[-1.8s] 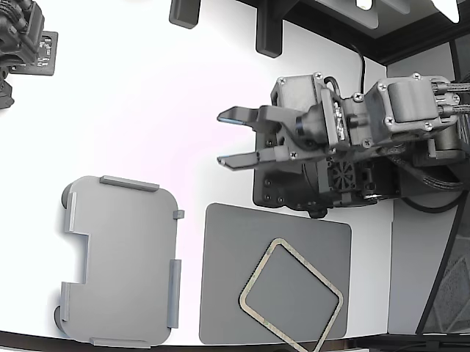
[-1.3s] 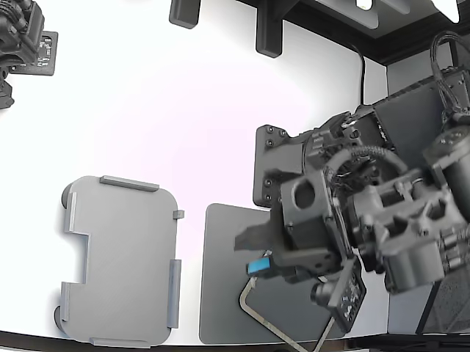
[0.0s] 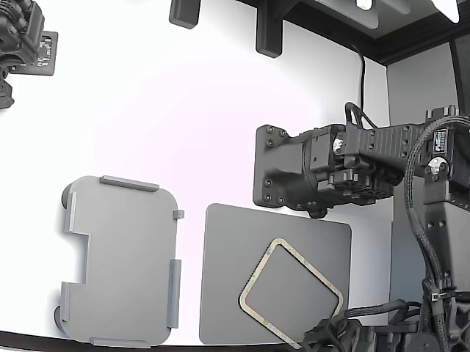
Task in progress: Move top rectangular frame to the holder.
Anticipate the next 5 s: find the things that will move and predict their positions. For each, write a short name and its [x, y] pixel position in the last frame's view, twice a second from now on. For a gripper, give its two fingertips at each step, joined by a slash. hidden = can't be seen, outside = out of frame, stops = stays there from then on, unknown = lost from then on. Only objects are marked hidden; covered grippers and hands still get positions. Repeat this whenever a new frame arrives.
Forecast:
beige rectangular frame: [292, 298] [292, 298] [292, 298] [292, 298] [293, 297] [294, 296] [292, 309] [270, 328] [224, 328] [156, 300] [116, 267]
right gripper: outside outside outside outside outside [291, 345]/[292, 342] [286, 349]/[288, 347] [264, 308]/[265, 304] [226, 268]/[226, 270] [180, 252]/[181, 258] [160, 248]/[162, 253]

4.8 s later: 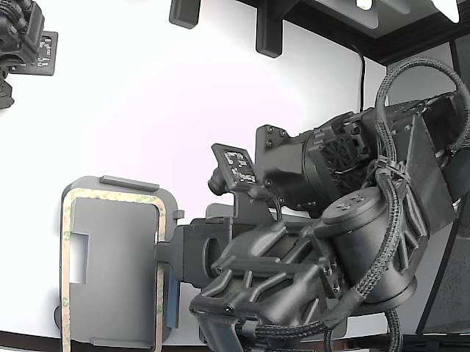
beige rectangular frame: [113, 276] [121, 269] [128, 271] [128, 267] [127, 264] [126, 262] [125, 263] stops
right gripper: [155, 252]/[157, 257] [164, 248]/[166, 253] [171, 249]/[173, 254] [171, 245]/[172, 249] [169, 241]/[171, 246] [167, 240]/[169, 245] [166, 242]/[169, 246] [163, 239]/[168, 245] [158, 219]/[169, 225] [178, 177]/[184, 191] [204, 129]/[202, 152]

